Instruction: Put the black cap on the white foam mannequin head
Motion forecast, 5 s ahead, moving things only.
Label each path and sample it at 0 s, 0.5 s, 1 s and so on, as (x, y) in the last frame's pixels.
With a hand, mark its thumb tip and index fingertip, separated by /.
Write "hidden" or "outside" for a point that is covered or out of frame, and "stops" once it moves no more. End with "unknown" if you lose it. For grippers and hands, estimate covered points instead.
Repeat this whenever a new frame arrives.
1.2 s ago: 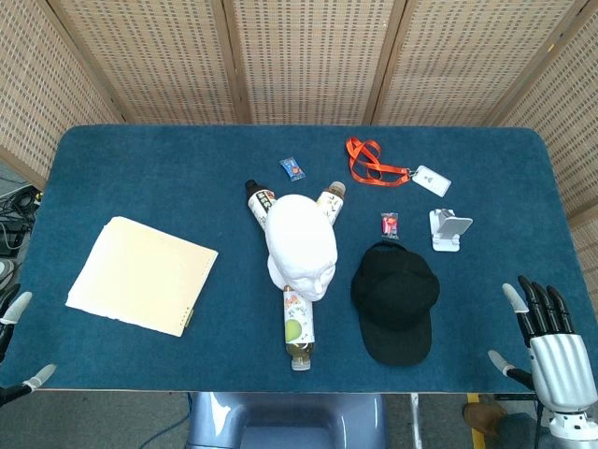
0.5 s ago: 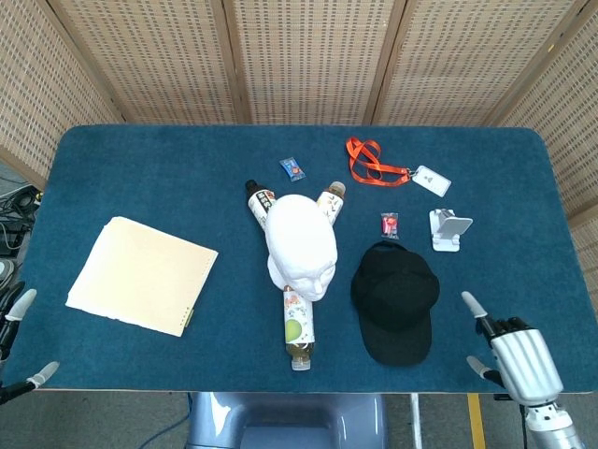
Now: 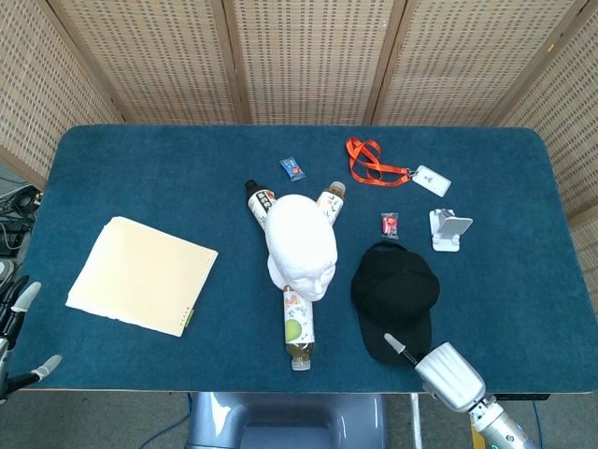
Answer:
black baseball cap: (395, 302) (395, 302) (395, 302) (394, 294) (390, 267) (387, 246) (386, 232) (389, 205) (389, 168) (359, 156) (329, 154)
left robot hand: (60, 357)/(38, 284) (57, 356)/(34, 283) (58, 356)/(36, 283) (56, 355)/(33, 283) (57, 356)/(34, 283) (57, 356)/(35, 282) (56, 356)/(34, 282) (56, 355)/(32, 280) (53, 353)/(27, 278) (51, 354)/(23, 278) (47, 353)/(17, 277)
right robot hand: (418, 379)/(386, 336) (392, 360)/(375, 338) (386, 351)/(376, 337) (388, 340)/(381, 328) (395, 311)/(388, 298) (396, 287)/(389, 275) (398, 269)/(392, 257) (411, 224)/(410, 207) (419, 167)/(423, 146) (387, 161)/(390, 138) (346, 161)/(347, 138)

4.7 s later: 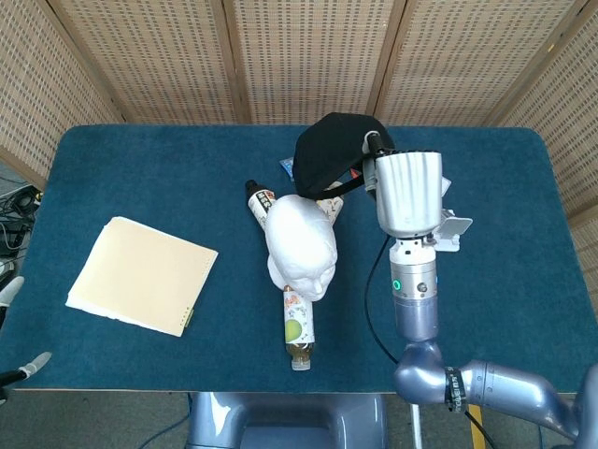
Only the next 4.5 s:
black baseball cap: (341, 153) (322, 155) (298, 171) (292, 197) (299, 222) (305, 239) (309, 250) stops
right robot hand: (368, 162)/(371, 138) (331, 161)/(330, 137) (303, 172)/(301, 149) (305, 201)/(301, 181) (329, 238)/(324, 222) (337, 274)/(330, 260) (336, 296)/(328, 284) (339, 298)/(330, 286) (341, 300)/(327, 281) (343, 307)/(310, 263)

